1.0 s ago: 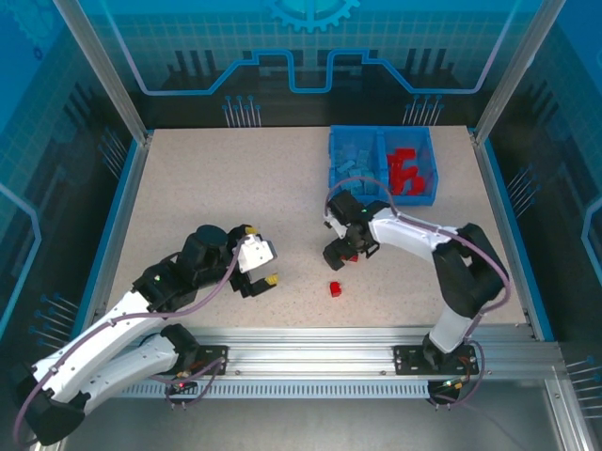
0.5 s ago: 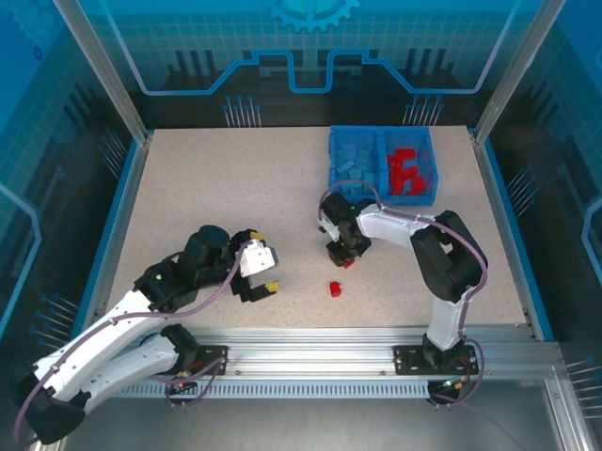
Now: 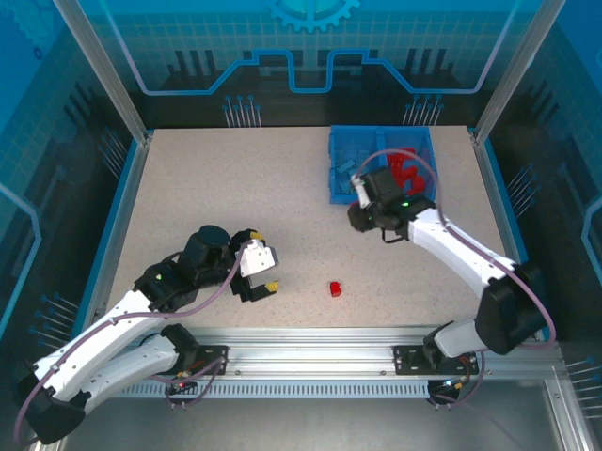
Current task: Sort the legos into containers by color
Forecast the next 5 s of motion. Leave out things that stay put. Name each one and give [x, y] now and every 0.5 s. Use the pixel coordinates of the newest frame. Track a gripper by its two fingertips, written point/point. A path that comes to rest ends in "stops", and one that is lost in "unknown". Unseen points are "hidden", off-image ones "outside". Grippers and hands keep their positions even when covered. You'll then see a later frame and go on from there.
small red lego brick: [335, 288] [335, 288] [335, 288] [335, 288] [335, 288] hidden hidden hidden hidden hidden [414, 164]
robot's left gripper: [264, 243]/[276, 281] [261, 241]/[274, 278] [259, 241]/[273, 277] [261, 242]/[274, 279] [274, 255]/[281, 293] [275, 255]/[281, 294] [275, 255]/[281, 294] [274, 255]/[280, 293] [268, 249]/[277, 288] [261, 237]/[276, 273] [221, 219]/[254, 233]
robot's right gripper: [355, 216]/[364, 213] [403, 144]/[411, 144] [394, 139]/[407, 141] [389, 176]/[408, 179] [331, 279]/[355, 272] [328, 295]/[339, 291] [334, 278]/[341, 276] [385, 189]/[393, 190] [405, 152]/[411, 154] [405, 158]/[419, 161] [408, 205]/[435, 209]

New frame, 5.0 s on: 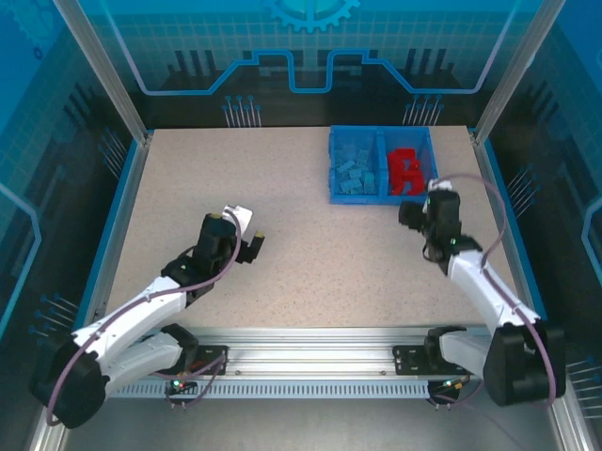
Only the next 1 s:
robot's left gripper: [222, 219]/[255, 233] [193, 222]/[225, 223] [197, 215]/[228, 215]
robot's right gripper: [408, 204]/[435, 208] [395, 218]/[428, 217] [394, 213]/[426, 211]

